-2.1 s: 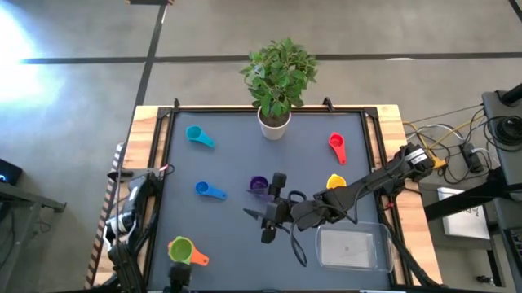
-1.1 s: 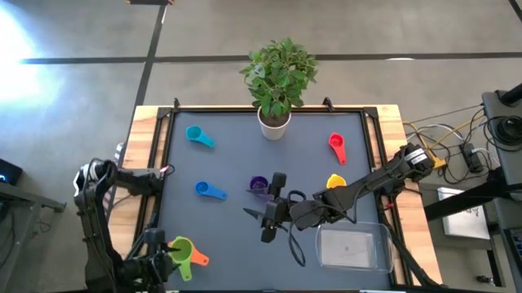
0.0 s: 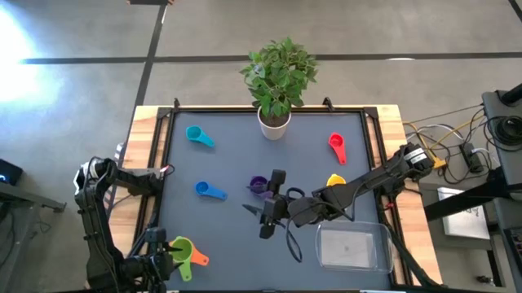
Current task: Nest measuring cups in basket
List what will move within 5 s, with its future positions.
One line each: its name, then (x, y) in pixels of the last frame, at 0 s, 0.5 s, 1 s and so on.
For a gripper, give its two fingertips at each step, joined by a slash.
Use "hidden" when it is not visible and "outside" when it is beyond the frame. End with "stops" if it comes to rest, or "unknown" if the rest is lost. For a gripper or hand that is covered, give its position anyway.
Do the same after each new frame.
robot's right gripper: (243, 204)/(247, 188) (243, 203)/(247, 187) (243, 203)/(247, 187) (243, 203)/(247, 187) (243, 202)/(246, 187) (244, 202)/(247, 186) (245, 202)/(248, 186) (252, 202)/(255, 186) (263, 207)/(265, 192) (272, 214)/(274, 199) (273, 210)/(275, 196)

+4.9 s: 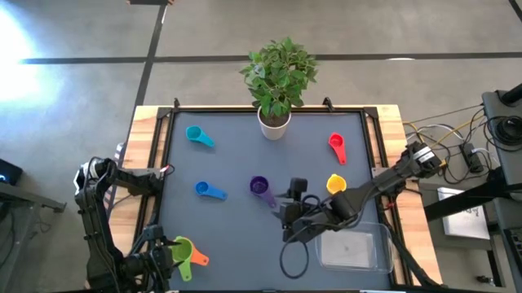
robot's left gripper: (181, 244)/(183, 260) (181, 245)/(184, 261) (182, 246)/(184, 262) (181, 247)/(184, 262) (182, 245)/(184, 261) (182, 246)/(184, 262) (182, 247)/(184, 262) (182, 246)/(184, 262) (179, 248)/(180, 263) (179, 251)/(179, 267) (173, 261)/(173, 277)
robot's right gripper: (273, 211)/(275, 197) (272, 207)/(274, 193) (265, 201)/(268, 187) (263, 192)/(266, 179) (264, 180)/(268, 168) (269, 191)/(273, 180) (264, 181)/(270, 171) (265, 179)/(271, 170) (263, 178)/(269, 169) (263, 178)/(269, 169) (256, 184)/(261, 173)

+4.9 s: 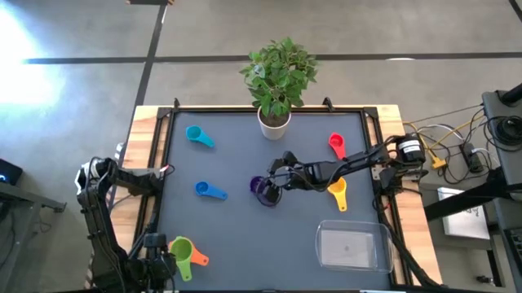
green measuring cup: (182, 255) (182, 255) (182, 255) (182, 255) (182, 255) (182, 255) (183, 253) (187, 246) (189, 243) stops
orange measuring cup: (187, 253) (187, 253) (187, 253) (187, 253) (187, 253) (187, 253) (188, 251) (188, 243) (188, 238) stops
robot's left gripper: (174, 257)/(174, 273) (176, 275)/(175, 291) outside (179, 291)/outside (177, 281)/outside (176, 281)/outside (186, 273)/(185, 288) (195, 256)/(195, 270) (195, 250)/(195, 265) (186, 226)/(187, 240) (184, 223)/(186, 235)
robot's right gripper: (260, 180)/(265, 169) (244, 203)/(246, 189) (234, 223)/(234, 209) (233, 232)/(232, 217) (233, 231)/(232, 217) (229, 236)/(228, 221) (230, 235)/(229, 220) (231, 235)/(230, 220) (237, 233)/(236, 218) (243, 230)/(241, 216) (256, 212)/(255, 197)

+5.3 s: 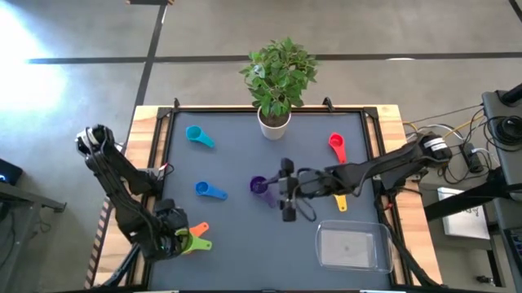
green measuring cup: (189, 243) (191, 240) (200, 236) (206, 233) stops
orange measuring cup: (188, 238) (189, 236) (197, 232) (203, 229) stops
robot's left gripper: (185, 222)/(188, 235) (188, 226)/(190, 233) (200, 223)/(200, 223) (204, 221)/(204, 221) (202, 225)/(202, 225) (202, 226)/(202, 226) (201, 226)/(201, 227) (201, 224)/(202, 229) (196, 218)/(198, 227) (205, 207)/(208, 218) (203, 193)/(207, 203)
robot's right gripper: (262, 199)/(262, 185) (265, 193)/(266, 179) (266, 193)/(266, 179) (266, 190)/(267, 176) (265, 188)/(266, 174) (267, 183)/(267, 170) (267, 180)/(267, 167) stops

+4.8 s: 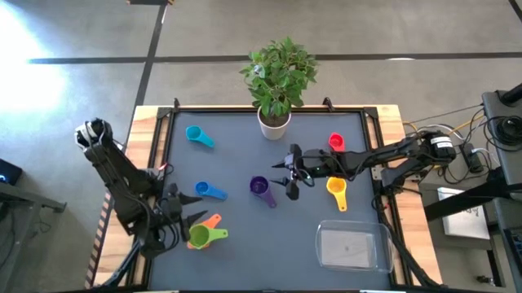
purple measuring cup: (262, 190) (262, 190) (263, 189) (265, 189) (262, 188) (252, 194) (241, 196) (236, 187) (234, 181) stops
robot's left gripper: (204, 199)/(207, 210) (204, 195)/(208, 204) (207, 199)/(210, 208) (206, 198)/(210, 206) (206, 198)/(210, 206) (202, 193)/(205, 201) (197, 187)/(199, 194) (199, 178)/(205, 188) (202, 172)/(209, 181) (207, 171)/(215, 178) (214, 168)/(222, 175)
robot's right gripper: (270, 179)/(271, 168) (264, 177)/(267, 167) (262, 180)/(265, 170) (262, 182)/(264, 175) (260, 176)/(260, 176) (241, 185)/(241, 185) (233, 190)/(233, 190) (230, 176)/(230, 176) (230, 168)/(230, 168) stops

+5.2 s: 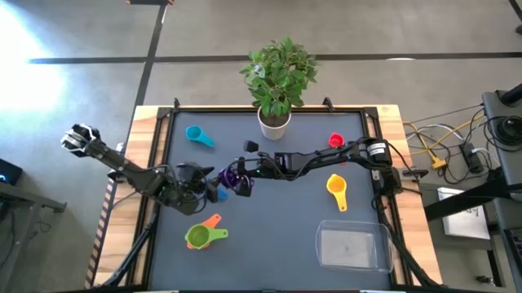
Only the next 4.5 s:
purple measuring cup: (234, 179) (234, 179) (234, 179) (223, 196) (208, 215) (194, 227) (204, 241) stops
robot's left gripper: (215, 169)/(224, 175) (220, 170)/(226, 174) (223, 171)/(223, 172) (213, 184)/(213, 184) (198, 209)/(198, 210) (184, 213)/(184, 213) (195, 230)/(195, 230) (192, 226)/(192, 226) (192, 223)/(194, 225) (189, 224)/(193, 229)
robot's right gripper: (229, 167)/(229, 167) (229, 167)/(229, 167) (228, 168)/(228, 165) (238, 166)/(240, 153) (254, 164)/(257, 151) (264, 171)/(266, 158) (264, 175)/(266, 162) (263, 178)/(265, 165) (261, 176)/(264, 163) (259, 175)/(261, 161)

